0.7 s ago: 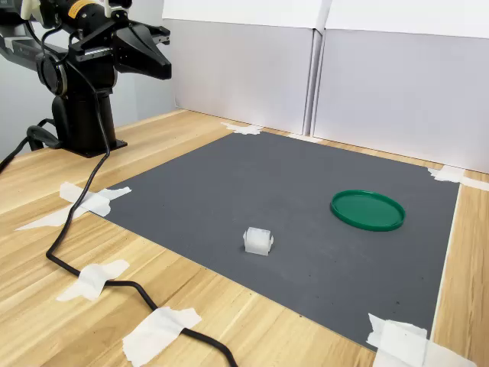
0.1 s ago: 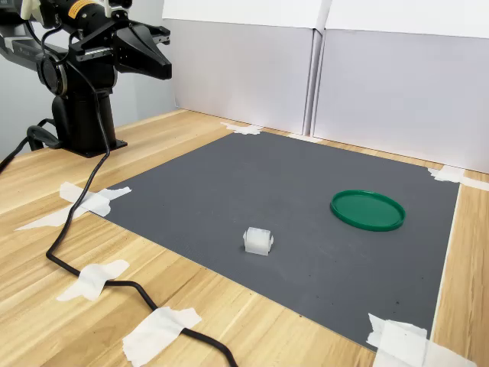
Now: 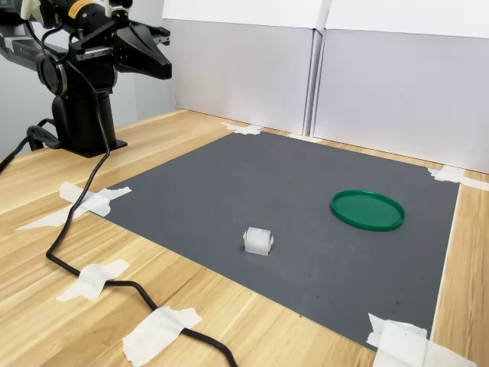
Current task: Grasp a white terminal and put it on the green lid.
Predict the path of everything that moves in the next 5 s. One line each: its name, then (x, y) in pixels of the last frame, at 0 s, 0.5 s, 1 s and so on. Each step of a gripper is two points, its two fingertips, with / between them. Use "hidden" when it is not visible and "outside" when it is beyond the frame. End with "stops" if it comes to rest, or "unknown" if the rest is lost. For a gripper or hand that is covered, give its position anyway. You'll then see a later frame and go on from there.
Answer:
white plastic terminal: (258, 241) (258, 241) (258, 241) (258, 241) (258, 241) (258, 241) (258, 241) (258, 241) (258, 241) (261, 235) (264, 228)
black robot gripper: (167, 73)/(170, 70) (167, 71)/(170, 68) (166, 58)/(169, 55) (159, 42)/(164, 39) (165, 49)/(172, 47) (196, 95)/(206, 89) (227, 157)/(243, 143) (251, 235)/(261, 213) (252, 259)/(263, 233) (257, 251)/(265, 230) (283, 222)/(289, 209)

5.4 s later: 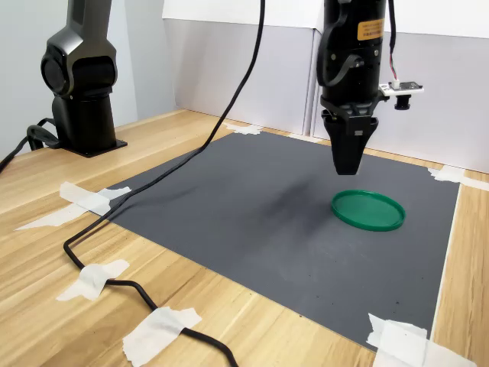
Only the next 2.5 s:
white plastic terminal: hidden (368, 188) (367, 191) (363, 201) stops
black robot gripper: (346, 174)/(349, 164) (360, 192)/(362, 181) (366, 200)/(368, 186) (366, 176)/(368, 159) (342, 77)/(344, 67) (235, 43)/(239, 36)

